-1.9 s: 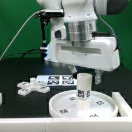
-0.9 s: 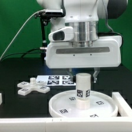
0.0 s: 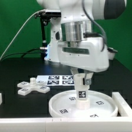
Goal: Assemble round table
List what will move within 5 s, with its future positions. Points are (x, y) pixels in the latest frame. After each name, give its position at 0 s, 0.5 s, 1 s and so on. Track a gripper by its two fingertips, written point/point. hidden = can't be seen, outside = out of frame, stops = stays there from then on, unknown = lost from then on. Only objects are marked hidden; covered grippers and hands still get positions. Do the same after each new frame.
gripper: (78, 81)/(86, 84) (78, 81)/(86, 84) (73, 80)/(92, 82) (73, 85)/(96, 84) (76, 85)/(91, 84) (76, 84)/(89, 86) (80, 83)/(85, 86) (75, 82)/(91, 86) (74, 83)/(96, 84) (72, 85)/(94, 83) (74, 86)/(89, 82)

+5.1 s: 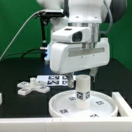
gripper: (74, 86)/(89, 82) (76, 85)/(88, 84) (77, 84)/(92, 85) (77, 84)/(89, 86) (79, 83)/(87, 87) (85, 83)/(84, 87) (87, 83)/(82, 87) (84, 82)/(89, 88) (80, 82)/(93, 87) (74, 84)/(95, 87) (68, 86)/(91, 85)

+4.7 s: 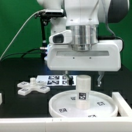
gripper: (73, 85)/(95, 86) (68, 87)/(89, 85) (76, 87)/(95, 84) (78, 86)/(91, 85) (76, 86)/(91, 86) (76, 85)/(87, 87) (77, 84)/(85, 87) (79, 84)/(83, 88) (78, 81)/(85, 86) (75, 74)/(83, 77) (64, 69)/(74, 72)

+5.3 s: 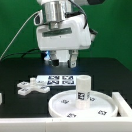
gripper: (57, 66)/(70, 67) (53, 67)/(72, 67) (41, 68)/(62, 68) (37, 70)/(58, 69) (24, 71)/(43, 70) (19, 71)/(38, 71) (19, 73)/(37, 74) (16, 71)/(34, 72) (16, 72)/(35, 72) (18, 75)/(37, 74) (18, 72)/(37, 70)

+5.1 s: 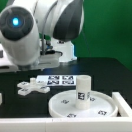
white cross-shaped table base: (33, 87) (33, 87) (33, 87) (33, 87) (33, 87) (33, 87) (33, 87) (30, 87) (29, 83) (29, 77) (28, 73)
gripper: (18, 72)/(38, 70) (18, 74)/(36, 72) (18, 73)/(37, 73) (16, 72)/(35, 73) (19, 77)/(37, 78) (18, 77)/(36, 79) (21, 80)/(38, 82) (27, 80)/(32, 81) (26, 75)/(32, 76) (27, 71)/(33, 71) (26, 66)/(33, 66)

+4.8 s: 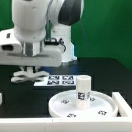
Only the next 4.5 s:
white cross-shaped table base: (30, 75) (26, 70) (21, 65) (21, 66) (21, 69) (22, 71) (23, 76) (25, 81) (23, 85) (23, 86)
gripper: (27, 70)/(33, 70) (26, 69)/(33, 69) (22, 66)/(28, 67) (18, 67)/(24, 67) (16, 69)/(23, 70) (18, 71)/(24, 71) (20, 78)/(27, 79) (22, 82)/(29, 83) (21, 86)/(27, 88) (18, 86)/(30, 88)

